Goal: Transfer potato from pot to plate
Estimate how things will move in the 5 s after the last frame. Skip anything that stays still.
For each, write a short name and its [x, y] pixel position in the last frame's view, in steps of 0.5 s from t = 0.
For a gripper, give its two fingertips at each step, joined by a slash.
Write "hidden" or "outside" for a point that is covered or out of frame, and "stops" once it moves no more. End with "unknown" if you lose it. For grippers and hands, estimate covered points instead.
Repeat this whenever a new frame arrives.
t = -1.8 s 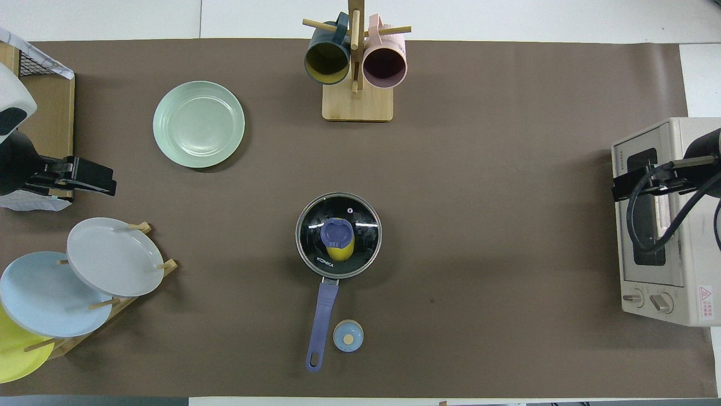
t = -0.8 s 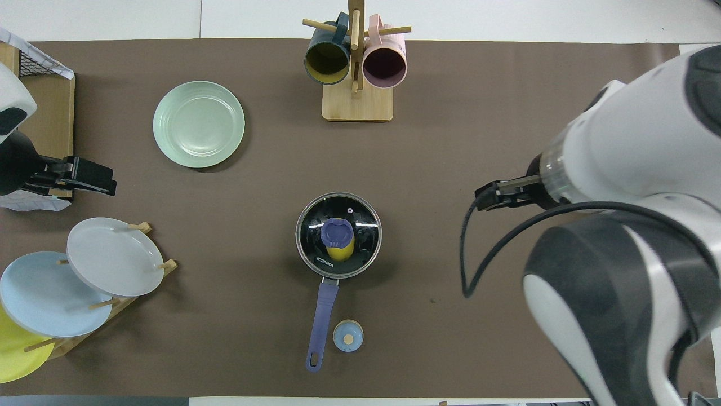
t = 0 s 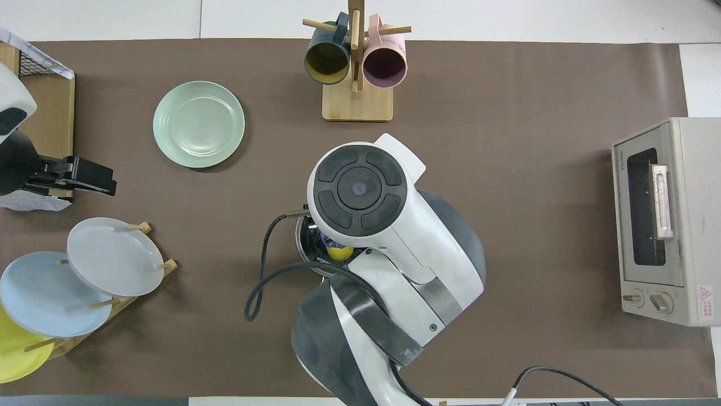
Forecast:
glass lid with blue knob: [338, 235] [338, 235] [338, 235] [338, 235] hidden hidden [365, 204] [463, 172] [521, 186] [537, 195] [539, 196]
robot's left gripper: [107, 187]/[44, 186] [107, 187]/[44, 186] [107, 187]/[44, 186] [107, 187]/[44, 186] [107, 187]/[44, 186] [107, 187]/[44, 186] [109, 187]/[46, 186] [158, 192]/[96, 188] [290, 226]/[235, 226] [343, 229]/[297, 234] [356, 236]/[314, 242]
robot's right gripper: [382, 211]/[329, 215] [353, 224]/[307, 231] [359, 227]/[315, 235] [363, 229]/[319, 237] [356, 229]/[324, 235] [353, 226]/[325, 231] [372, 206]/[344, 214] [491, 158]/[464, 169] [549, 174]/[524, 185] [557, 183]/[534, 195] [570, 177]/[531, 195]

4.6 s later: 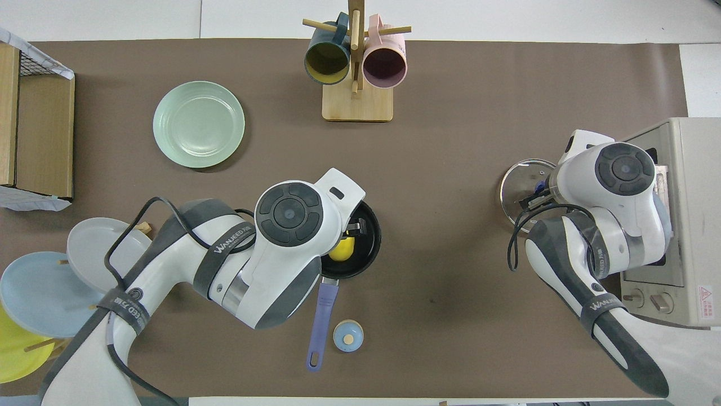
yellow potato: [339, 239] hidden hidden hidden hidden hidden [310, 212] [234, 155] [182, 117] [198, 120] [200, 120]
robot's left gripper: [347, 229]/[302, 234] [358, 237]/[316, 243] [364, 244]/[324, 250] [364, 242]/[324, 249] [354, 240]/[329, 245] [352, 238]/[327, 243] [331, 219]/[302, 225] [234, 153]/[202, 158] [194, 120]/[167, 121] [205, 125]/[180, 124] [209, 125]/[173, 124]
robot's right gripper: [558, 184]/[534, 196] [572, 174]/[533, 193] [607, 162]/[557, 176] [649, 178]/[591, 190] [666, 176]/[606, 185] [668, 178]/[608, 186] [669, 183]/[610, 191] [682, 187]/[622, 193] [682, 186]/[621, 193] [689, 186]/[627, 192] [690, 186]/[628, 192]

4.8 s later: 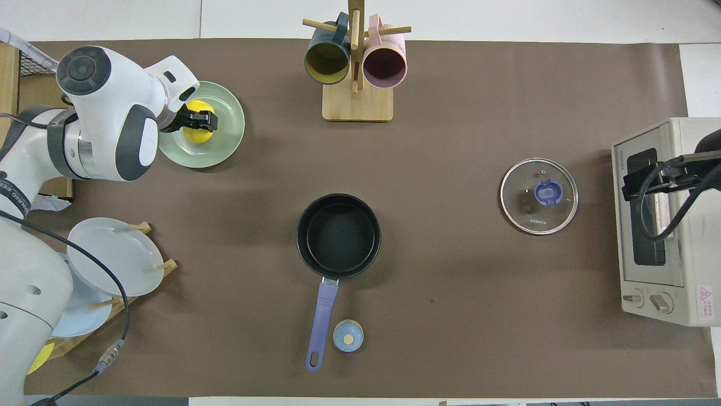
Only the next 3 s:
robot's left gripper: [207, 126]/[178, 124] [186, 118]/[143, 118] [121, 127]/[63, 129] [105, 168]/[43, 172] [110, 171]/[47, 175] [114, 180]/[52, 183] [119, 181]/[56, 183]

